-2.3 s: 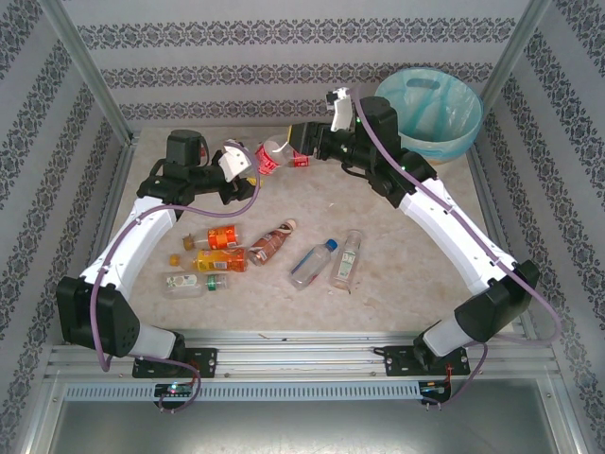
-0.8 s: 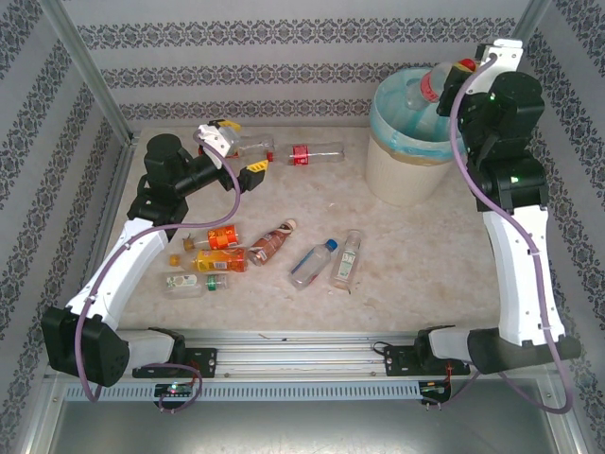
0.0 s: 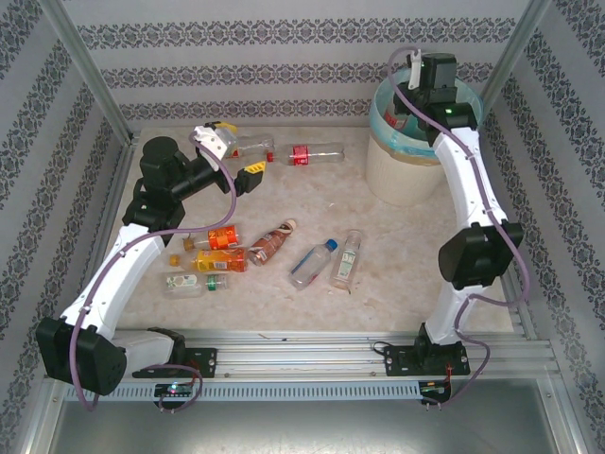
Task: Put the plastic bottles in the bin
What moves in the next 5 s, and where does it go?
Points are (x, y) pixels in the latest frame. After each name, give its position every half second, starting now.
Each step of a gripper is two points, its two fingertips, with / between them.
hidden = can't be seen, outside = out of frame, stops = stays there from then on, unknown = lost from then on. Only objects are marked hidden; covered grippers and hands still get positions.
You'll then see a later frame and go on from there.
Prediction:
clear bottle with red label and cap: (398, 115) (400, 127) (401, 134) (404, 138) stops
robot's left gripper: (237, 131)/(264, 162) (237, 134)/(264, 165) (237, 134)/(264, 164) (230, 131)/(260, 158) (223, 109)/(257, 121) (214, 132)/(240, 132) (204, 140)/(230, 137) (211, 149)/(235, 147) (223, 164)/(242, 164) stops
robot's right gripper: (406, 91)/(410, 91) (403, 107)/(408, 107) (399, 116)/(404, 116) (389, 91)/(405, 92) (373, 92)/(393, 91) (334, 139)/(351, 136) (316, 153)/(331, 150) (304, 161)/(319, 159) (301, 159)/(316, 157) (299, 163)/(314, 160) (294, 166)/(308, 163)

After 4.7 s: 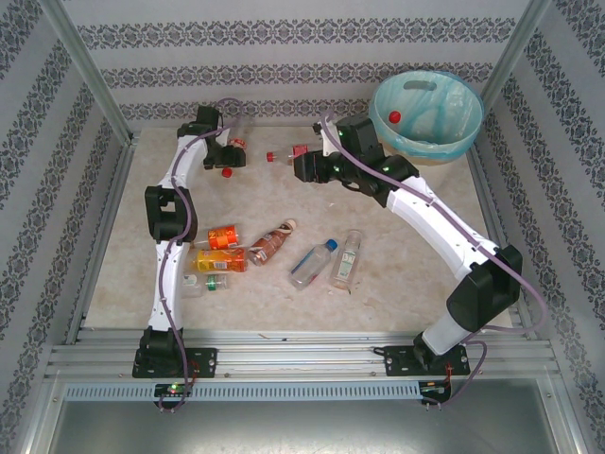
clear bottle with red and yellow label: (237, 141) (238, 140) (240, 138) (244, 130) (228, 82) (221, 72) (220, 75) (220, 78) (221, 80) (225, 83) (364, 65)
robot's left gripper: (220, 166)/(240, 164) (222, 156)/(243, 153) (231, 155)/(246, 154) (238, 146)/(251, 142) (237, 93)/(240, 85) (237, 87)/(236, 78) (238, 98)/(237, 87) (235, 98)/(234, 87) (239, 99)/(237, 88) (237, 107)/(237, 88) (235, 105)/(257, 96)
robot's right gripper: (295, 165)/(310, 162) (296, 167)/(311, 164) (297, 167)/(312, 164) (298, 167)/(313, 163) (269, 173)/(284, 164) (254, 144)/(273, 133) (246, 136)/(267, 125) (246, 134)/(264, 125) (243, 133)/(260, 125) (251, 134)/(262, 128) (374, 101)/(386, 99)

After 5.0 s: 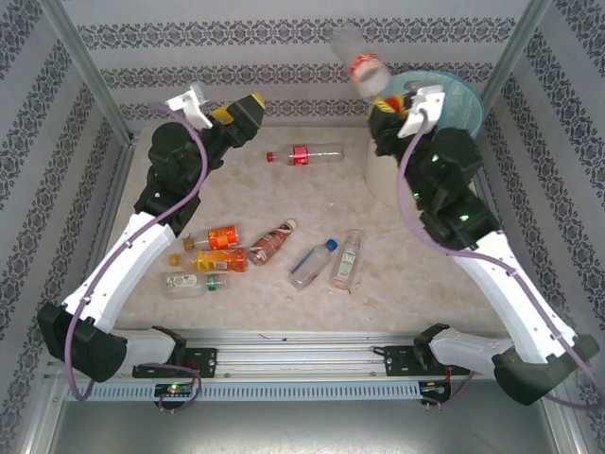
clear bottle with red and yellow label: (364, 65) (428, 111) (428, 124) (427, 138) (426, 142) (425, 143) (422, 142) stops
robot's left gripper: (236, 105)/(258, 96) (267, 123)/(296, 137) (272, 138)/(300, 156) (272, 139)/(300, 157) (273, 139)/(300, 157) (273, 141)/(301, 159) (272, 144)/(299, 162) (270, 144)/(298, 163) (271, 135)/(301, 154) (300, 129)/(323, 146) (295, 149)/(318, 165)
robot's right gripper: (376, 101)/(389, 99) (439, 112)/(452, 113) (435, 128)/(446, 129) (426, 138)/(437, 139) (424, 139)/(434, 140) (426, 140)/(436, 141) (421, 137)/(435, 139) (420, 116)/(440, 120) (385, 121)/(404, 122) (369, 152)/(387, 148) (365, 160)/(383, 155)

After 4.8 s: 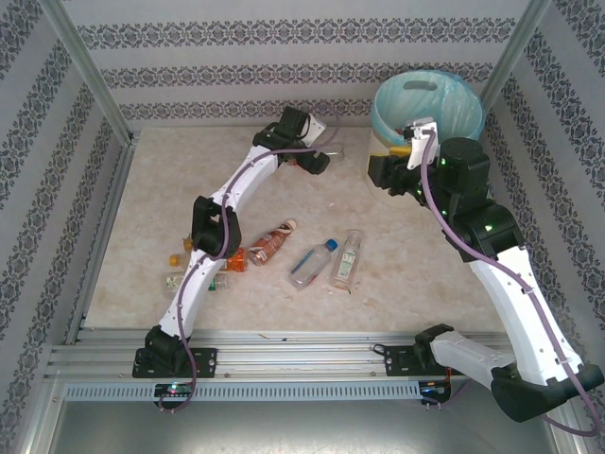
clear cola bottle with red label: (307, 155) (307, 152) (307, 153) (311, 161) (313, 169) (312, 177) (313, 178) (295, 156) (266, 119) (242, 92) (226, 82)
robot's left gripper: (298, 145)/(321, 161) (291, 144)/(314, 159) (294, 146)/(315, 160) (303, 138)/(325, 151) (302, 151)/(325, 164) (309, 169)/(327, 183) (311, 174)/(323, 184) (285, 124)/(299, 127) (260, 98)/(266, 88) (230, 82)/(227, 70) (225, 81)/(220, 69)
robot's right gripper: (371, 156)/(389, 152) (356, 166)/(374, 161) (346, 171)/(363, 165) (345, 171)/(363, 165) (345, 172)/(363, 166) (342, 173)/(360, 168) (339, 175)/(357, 170) (335, 161)/(353, 155) (282, 148)/(300, 136) (262, 151)/(280, 135) (249, 145)/(268, 127)

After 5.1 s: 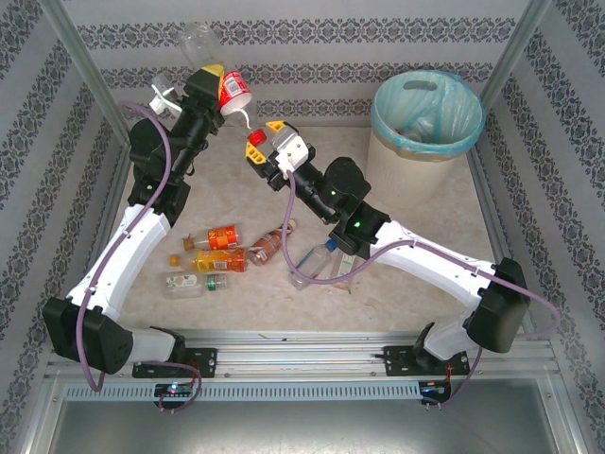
clear cola bottle with red label: (223, 80) (221, 78) (308, 95) (395, 112) (443, 126) (434, 135) (431, 140) (428, 142) (427, 143) hidden hidden
robot's left gripper: (225, 81)/(220, 69) (222, 81)/(217, 67) (221, 84)/(221, 62) (263, 95)/(288, 91) (293, 119)/(319, 125) (291, 121)/(318, 127) (290, 121)/(317, 128) (289, 120)/(316, 127) (270, 115)/(301, 126) (264, 166)/(289, 186) (294, 240)/(314, 258)
robot's right gripper: (249, 143)/(267, 126) (253, 136)/(260, 130) (280, 131)/(288, 125) (441, 96)/(451, 96) (451, 128)/(460, 129) (445, 137)/(453, 139) (439, 139)/(446, 141) (433, 137)/(448, 141) (444, 108)/(465, 114) (380, 138)/(401, 136) (382, 158)/(405, 155)

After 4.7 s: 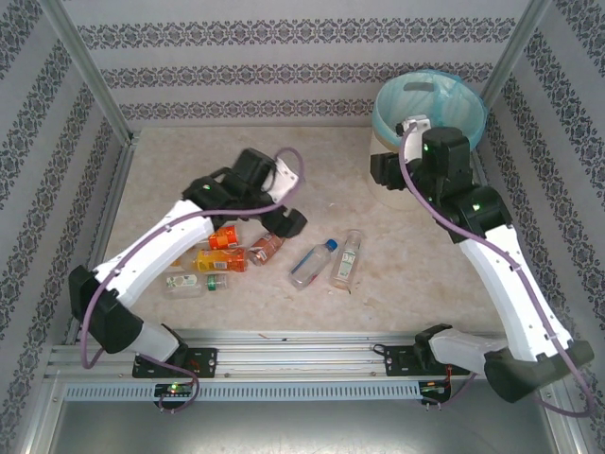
clear bottle with blue cap: (312, 265) (311, 264) (310, 263) (311, 257) (312, 214) (311, 188) (309, 187) (329, 160) (382, 118) (406, 113) (402, 123)
robot's left gripper: (279, 202)/(301, 222) (291, 249)/(312, 266) (296, 261)/(313, 277) (296, 262)/(310, 275) (300, 212)/(316, 229) (300, 193)/(315, 211) (300, 192)/(314, 212) (287, 177)/(315, 210) (294, 166)/(323, 199) (310, 170)/(337, 200) (309, 172)/(335, 203)
robot's right gripper: (376, 157)/(397, 153) (388, 166)/(413, 163) (390, 168)/(414, 165) (388, 168)/(412, 165) (373, 155)/(396, 150) (327, 163)/(341, 152) (322, 168)/(327, 162) (329, 154)/(335, 149) (409, 68)/(421, 66) (410, 83)/(420, 83) (397, 97)/(405, 96)

